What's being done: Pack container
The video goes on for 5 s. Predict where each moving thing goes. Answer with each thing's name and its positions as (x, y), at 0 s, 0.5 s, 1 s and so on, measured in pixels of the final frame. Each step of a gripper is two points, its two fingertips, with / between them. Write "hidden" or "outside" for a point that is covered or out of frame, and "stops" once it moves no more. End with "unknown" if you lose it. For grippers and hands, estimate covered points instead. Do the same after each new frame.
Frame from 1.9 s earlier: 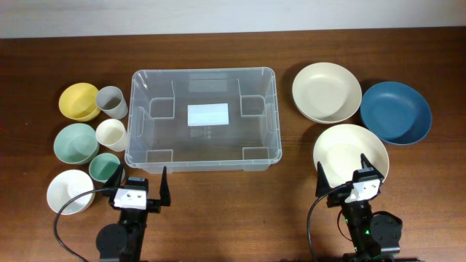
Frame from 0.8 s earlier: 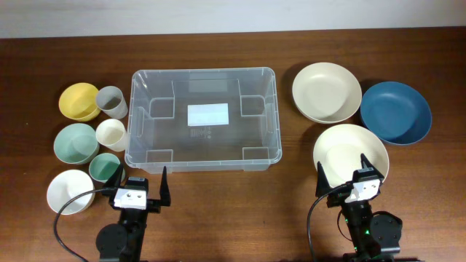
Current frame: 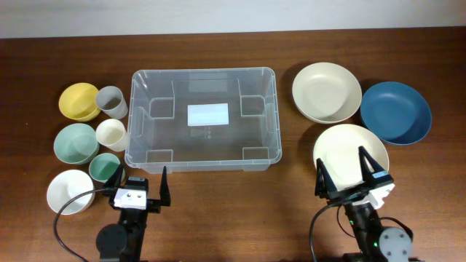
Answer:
large cream bowl: (351, 159) (351, 159) (351, 159) (351, 159) (351, 159) (351, 159) (351, 159) (347, 156) (338, 163) stops
robot's right gripper: (320, 159)/(357, 148) (353, 168)/(395, 173) (381, 168)/(411, 197) (371, 167)/(394, 202) (367, 158)/(392, 187) (364, 173)/(390, 199) (351, 170)/(376, 194) (357, 182)/(365, 190) (369, 183)/(369, 183) (384, 151)/(405, 171) (351, 171)/(370, 190)

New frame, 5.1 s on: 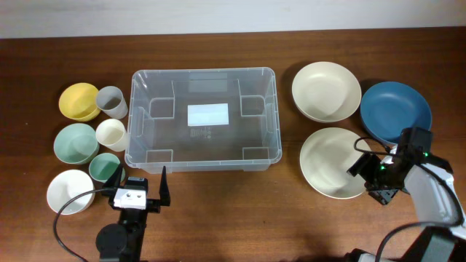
large cream bowl: (338, 163) (338, 163) (338, 163) (338, 163) (334, 160) (329, 157) (337, 139) (319, 103) (250, 92) (196, 99) (188, 110)
robot's right gripper: (349, 171)/(368, 191) (348, 173)/(363, 188) (347, 174)/(362, 189) (348, 172)/(363, 187) (350, 174)/(362, 186) (350, 180)/(350, 180) (352, 172)/(352, 172) (356, 124)/(356, 124) (248, 109)/(248, 109) (230, 103)/(230, 103) (219, 120)/(219, 120)

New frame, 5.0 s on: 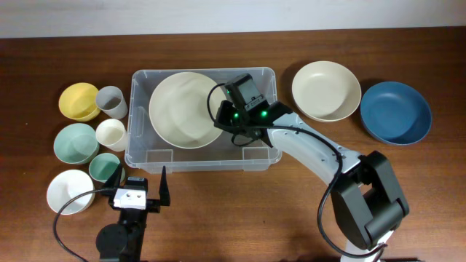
large cream bowl: (188, 110) (182, 120) (177, 127) (181, 132) stops
large blue bowl: (395, 113) (395, 113) (395, 113) (395, 113) (395, 113) (395, 113) (395, 113) (395, 113) (395, 113) (395, 112) (408, 103)
robot's right gripper: (219, 120)/(219, 120) (215, 129)/(215, 129) (210, 136)/(210, 136) (204, 136)/(215, 139) (214, 124)/(234, 128) (370, 57)/(406, 81) (404, 118)/(427, 147) (393, 127)/(413, 154) (390, 127)/(410, 153) (389, 129)/(407, 151) (413, 143)/(413, 143)

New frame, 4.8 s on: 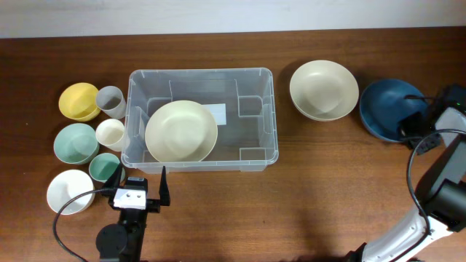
large blue bowl: (394, 110) (430, 92) (273, 56) (195, 107) (179, 122) (178, 128) stops
robot's right gripper: (402, 138)/(405, 142) (426, 129)/(426, 129) (293, 73)/(293, 73) (217, 114)/(218, 114) (212, 128)/(214, 129) (205, 129)/(210, 130) (200, 128)/(221, 133) (323, 40)/(361, 58) (343, 95)/(371, 115) (327, 106)/(353, 124) (325, 107)/(346, 121)

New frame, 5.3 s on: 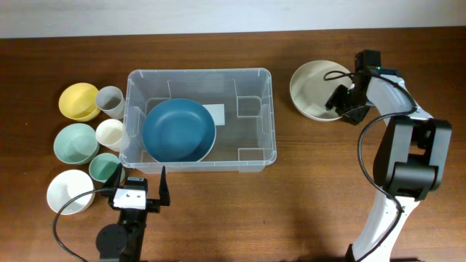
large beige bowl: (324, 90) (319, 78) (263, 94) (207, 110) (176, 126) (177, 128) stops
robot's right gripper: (328, 109)/(342, 118) (343, 97)/(343, 97) (255, 59)/(255, 59) (208, 102)/(208, 102) (207, 124)/(209, 124) (205, 125)/(206, 125) (189, 126)/(216, 127) (206, 122)/(238, 121) (329, 35)/(372, 48) (364, 99)/(398, 117) (360, 110)/(393, 128)

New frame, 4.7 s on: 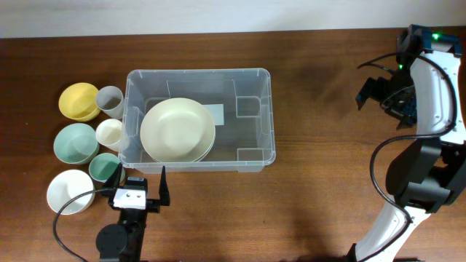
robot's left gripper: (122, 164)/(163, 168) (122, 164)/(163, 168) (122, 164)/(163, 168) (122, 164)/(163, 167) (100, 153)/(149, 154) (56, 53)/(119, 62) outside/(30, 76) (24, 136)/(54, 105) (51, 156)/(77, 129) (49, 169)/(72, 141) (52, 163)/(77, 141)

